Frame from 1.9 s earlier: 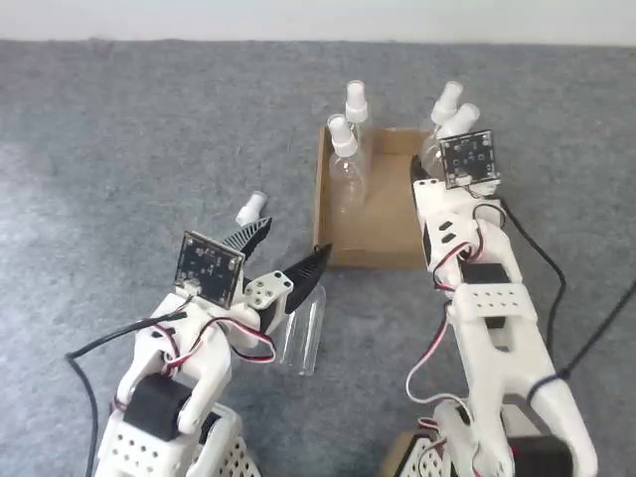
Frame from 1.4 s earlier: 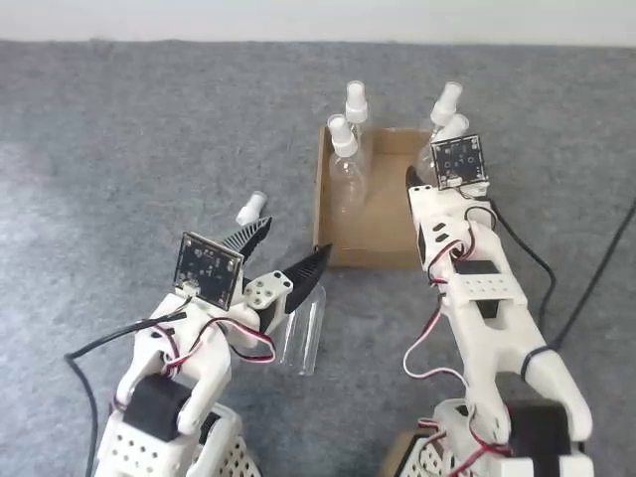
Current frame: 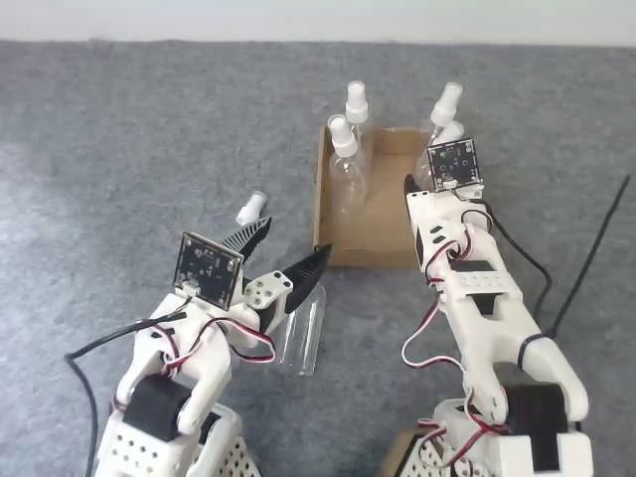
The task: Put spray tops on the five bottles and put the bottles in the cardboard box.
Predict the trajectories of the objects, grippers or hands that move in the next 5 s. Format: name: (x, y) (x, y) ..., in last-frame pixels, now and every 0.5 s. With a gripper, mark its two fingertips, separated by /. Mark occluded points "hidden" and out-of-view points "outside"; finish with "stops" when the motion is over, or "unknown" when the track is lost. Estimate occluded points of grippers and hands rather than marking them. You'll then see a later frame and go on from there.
left gripper: (271, 217)/(332, 243) (271, 217)/(332, 243) (271, 217)/(332, 243) (271, 217)/(332, 243) (271, 217)/(332, 243) (261, 216)/(323, 239) (207, 213)/(274, 221) (142, 212)/(206, 211) (135, 209)/(199, 208) (172, 204)/(231, 209) (218, 198)/(267, 209)
right gripper: (409, 174)/(452, 168) (412, 171)/(456, 167) (412, 171)/(461, 166) (412, 171)/(490, 160) (416, 163)/(503, 152) (403, 163)/(492, 149) (321, 238)/(390, 211) (288, 306)/(342, 282) (285, 325)/(327, 305) (372, 309)/(409, 289) (497, 302)/(532, 280)

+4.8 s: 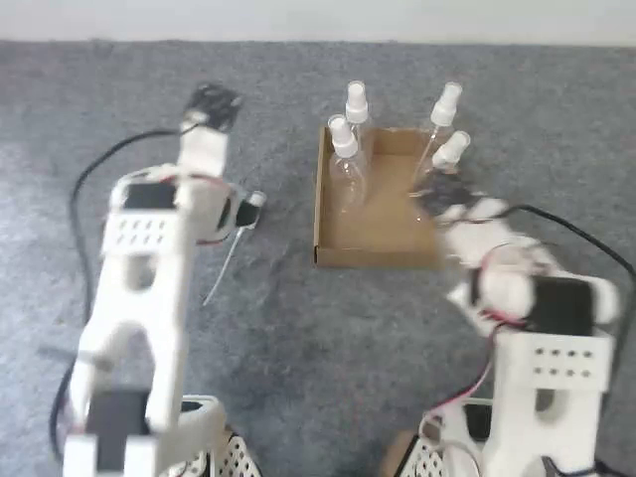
clear plastic bottle: hidden (582, 296) hidden hidden hidden hidden hidden hidden (320, 272) (294, 306) (296, 303)
white spray top with tube: (237, 241) (237, 241) hidden hidden hidden hidden hidden hidden (134, 215) (182, 221) (199, 196)
left gripper: (206, 201)/(258, 211) (237, 195)/(279, 206) (232, 215)/(265, 224) (227, 235)/(251, 242) (222, 249)/(243, 255) (219, 256)/(240, 263) (214, 248)/(235, 254) (191, 206)/(214, 209) (107, 160)/(139, 157) (125, 156)/(155, 149) (143, 129)/(173, 124)
right gripper: (457, 290)/(494, 268) (556, 319)/(590, 297) (559, 316)/(593, 295) (561, 314)/(595, 294) (562, 308)/(595, 288) (562, 299)/(595, 278) (555, 279)/(587, 259) (475, 229)/(513, 207) (298, 292)/(329, 258) (260, 310)/(289, 265) (262, 309)/(288, 266)

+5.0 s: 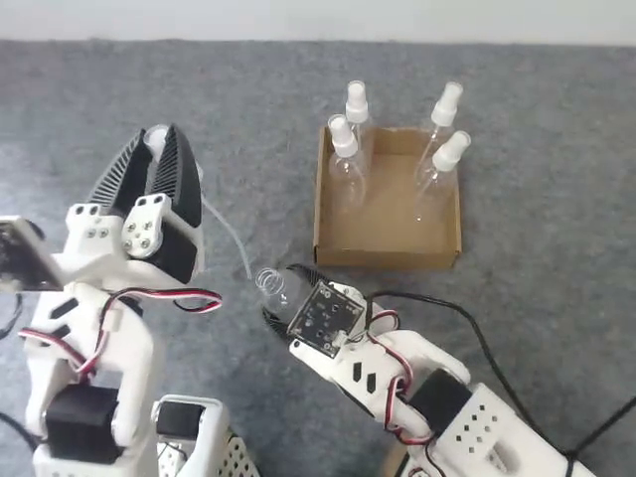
clear plastic bottle: (296, 303) (297, 303) (305, 298) (312, 292) (317, 288) (318, 285) (331, 268) (329, 235) (311, 197) (293, 216) (330, 220)
white spray top with tube: (199, 196) (235, 203) (260, 224) (286, 246) (301, 258) (298, 253) (313, 235) (314, 200) (296, 159) (279, 178) (326, 190)
left gripper: (143, 129)/(173, 124) (191, 139)/(220, 136) (224, 165)/(251, 165) (258, 191)/(282, 193) (276, 209)/(304, 213) (271, 215)/(308, 222) (235, 214)/(294, 224) (229, 215)/(299, 232) (256, 221)/(322, 247) (263, 223)/(329, 252) (263, 223)/(329, 252)
right gripper: (262, 309)/(288, 266) (262, 309)/(288, 266) (272, 304)/(300, 261) (281, 299)/(311, 255) (288, 296)/(319, 250) (290, 293)/(319, 245) (302, 270)/(337, 229) (298, 231)/(342, 196) (280, 190)/(329, 158) (263, 204)/(314, 173) (298, 210)/(350, 185)

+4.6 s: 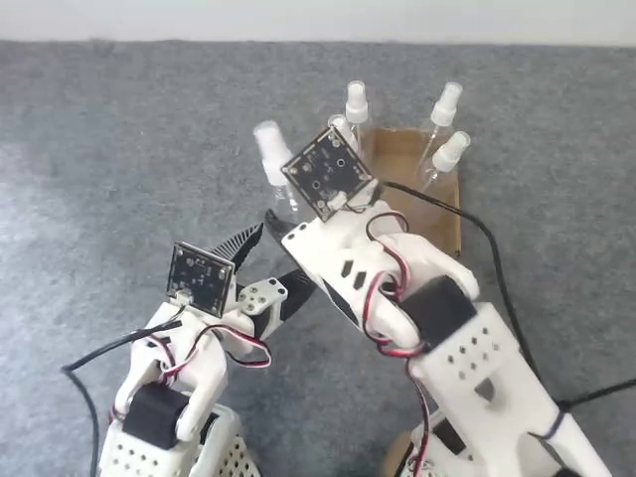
clear plastic bottle: (296, 222) (339, 220) (378, 193) (395, 194) (392, 205) (390, 211) (387, 217) (385, 221) stops
white spray top with tube: (284, 185) (336, 191) (381, 166) (401, 169) (398, 181) (396, 188) (393, 194) (392, 198) hidden hidden hidden
right gripper: (267, 210)/(318, 180) (305, 211)/(358, 186) (354, 178)/(401, 165) (375, 174)/(419, 166) (372, 184)/(415, 175) (370, 191)/(412, 182) (367, 198)/(410, 189) (367, 200)/(411, 191) (366, 202)/(423, 186) (366, 203)/(435, 180) (367, 194)/(443, 172)

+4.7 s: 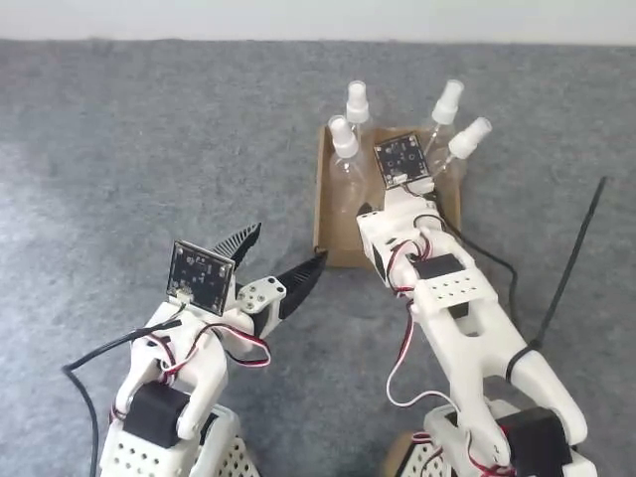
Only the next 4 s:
clear spray bottle with white top: (450, 169) hidden hidden hidden hidden (431, 181) stops
left gripper: (261, 223)/(328, 250) (261, 223)/(328, 250) (261, 223)/(328, 250) (261, 223)/(328, 250) (231, 222)/(300, 240) (173, 239)/(242, 238) (178, 264)/(236, 261) (181, 279)/(210, 277) (183, 285)/(200, 283)
right gripper: (366, 203)/(439, 179) (369, 189)/(446, 167) (372, 175)/(452, 156) (375, 161)/(458, 144) (400, 196)/(483, 179) (446, 274)/(513, 264) (452, 300)/(495, 292) (451, 318)/(477, 311) (450, 325)/(469, 319)

